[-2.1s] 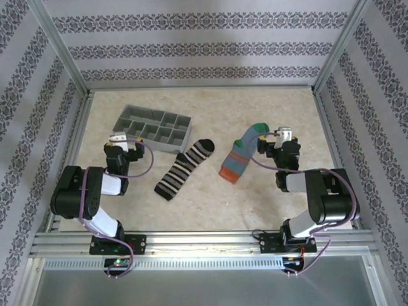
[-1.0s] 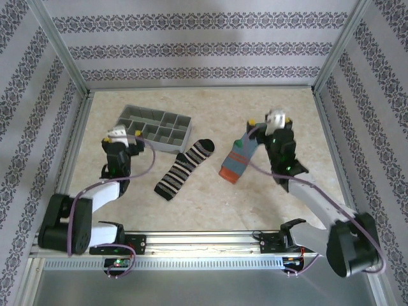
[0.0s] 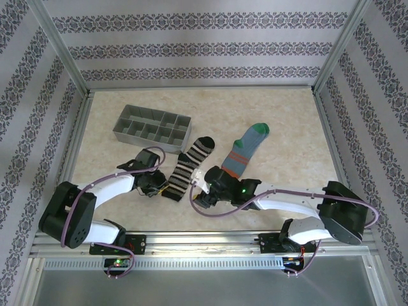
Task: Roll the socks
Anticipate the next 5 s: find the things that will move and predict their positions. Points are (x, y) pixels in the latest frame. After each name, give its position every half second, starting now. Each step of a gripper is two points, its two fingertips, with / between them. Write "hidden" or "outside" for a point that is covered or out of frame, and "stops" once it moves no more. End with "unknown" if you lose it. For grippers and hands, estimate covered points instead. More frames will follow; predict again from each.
black and white striped socks: (187, 168) (192, 166) (193, 165) (194, 166) (194, 166) (194, 165) (197, 164) (196, 166) (194, 168) stops
robot's left gripper: (164, 188)/(166, 187) (169, 187)/(172, 184) (160, 184)/(163, 181) (158, 185)/(161, 181) (163, 191)/(166, 187) (175, 192)/(178, 186) (179, 188)/(179, 187) (176, 188)/(176, 188) (172, 194)/(172, 194) (172, 194)/(172, 194) (167, 193)/(172, 184)
robot's right gripper: (195, 196)/(203, 182) (187, 205)/(190, 190) (184, 199)/(185, 194) (184, 198)/(184, 198) (185, 190)/(185, 190) (187, 188)/(187, 188) (187, 189)/(187, 189) (192, 196)/(195, 186) (186, 204)/(186, 194) (182, 196)/(182, 196) (185, 196)/(185, 196)

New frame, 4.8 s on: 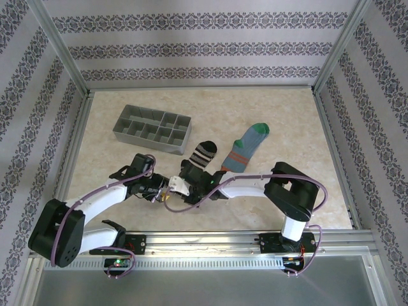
robot's left gripper: (169, 195)/(172, 187) (168, 192)/(172, 183) (177, 197)/(181, 187) (184, 191)/(184, 191) (177, 202)/(177, 202) (177, 202)/(177, 202) (175, 205)/(178, 199) (167, 204)/(172, 193) (173, 193)/(176, 186) (173, 192)/(177, 184) (177, 193)/(179, 188)
robot's right gripper: (184, 195)/(184, 195) (186, 195)/(186, 195) (188, 193)/(188, 193) (189, 193)/(189, 193) (189, 210)/(191, 200) (182, 206)/(184, 197) (183, 200)/(183, 200) (185, 195)/(185, 195) (186, 192)/(186, 192) stops

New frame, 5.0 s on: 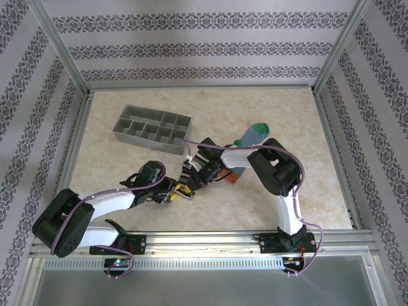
robot's left gripper: (177, 193)/(179, 187) (180, 189)/(180, 189) (178, 193)/(178, 193) (177, 193)/(179, 191) (174, 192)/(179, 181) (181, 187)/(185, 179) (184, 186)/(185, 184) (177, 197)/(177, 197) (178, 197)/(178, 197) (177, 196)/(177, 196) (168, 199)/(174, 187)
robot's right gripper: (188, 191)/(188, 191) (195, 196)/(198, 190) (188, 205)/(190, 192) (188, 194)/(188, 194) (192, 190)/(192, 190) (193, 188)/(193, 188) (193, 189)/(193, 189) (193, 207)/(196, 196) (188, 208)/(191, 194) (189, 199)/(189, 199) (190, 196)/(190, 196)

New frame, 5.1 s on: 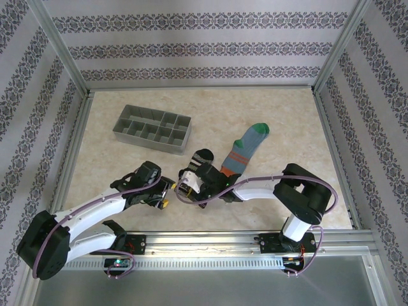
robot's left gripper: (168, 199)/(173, 187) (176, 193)/(180, 183) (182, 186)/(182, 186) (176, 198)/(176, 198) (176, 198)/(177, 198) (173, 199)/(175, 196) (167, 199)/(172, 186) (173, 191)/(177, 181) (174, 192)/(178, 183) (178, 188)/(178, 188) (175, 196)/(175, 195)
robot's right gripper: (190, 196)/(190, 196) (190, 194)/(190, 194) (190, 194)/(190, 194) (192, 210)/(195, 198) (185, 205)/(187, 194) (185, 198)/(185, 198) (186, 194)/(186, 194) (188, 191)/(188, 191) (188, 190)/(188, 190) (189, 191)/(189, 191) (190, 210)/(191, 196)

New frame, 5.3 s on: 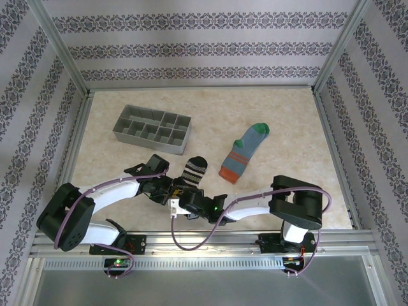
robot's left gripper: (175, 196)/(175, 196) (166, 198)/(171, 186) (163, 195)/(167, 182) (171, 193)/(175, 182) (177, 187)/(177, 187) (175, 195)/(175, 195) (174, 195)/(175, 195) (160, 200)/(165, 185) (164, 192)/(169, 181) (171, 191)/(177, 182) (174, 197)/(175, 196)
robot's right gripper: (185, 204)/(185, 193) (184, 193)/(184, 193) (183, 191)/(183, 191) (184, 190)/(184, 190) (185, 191)/(185, 191) (189, 210)/(189, 197) (183, 198)/(183, 194) (181, 194)/(181, 194) (184, 190)/(184, 190) (184, 189)/(184, 189) (190, 202)/(193, 193)

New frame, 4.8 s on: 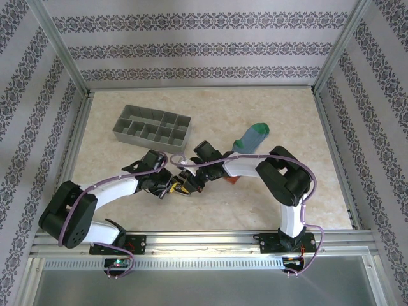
black and white striped socks: (186, 177) (188, 183) (189, 181) (187, 179) (184, 178) (186, 178) (188, 179) (189, 180) (189, 183) stops
robot's left gripper: (175, 187)/(175, 187) (174, 197)/(175, 196) (173, 196)/(174, 195) (157, 198)/(163, 181) (162, 190)/(167, 178) (171, 189)/(177, 178) (174, 187)/(181, 176) (181, 185)/(187, 177) (177, 189)/(178, 188) (176, 196)/(177, 194) (176, 196)/(177, 194)
robot's right gripper: (184, 189)/(185, 188) (185, 208)/(187, 196) (182, 197)/(182, 195) (183, 191)/(183, 191) (184, 189)/(184, 189) (186, 187)/(186, 187) (189, 186)/(189, 186) (191, 185)/(191, 185) (185, 190)/(187, 189) (190, 209)/(194, 195) (183, 203)/(185, 191)

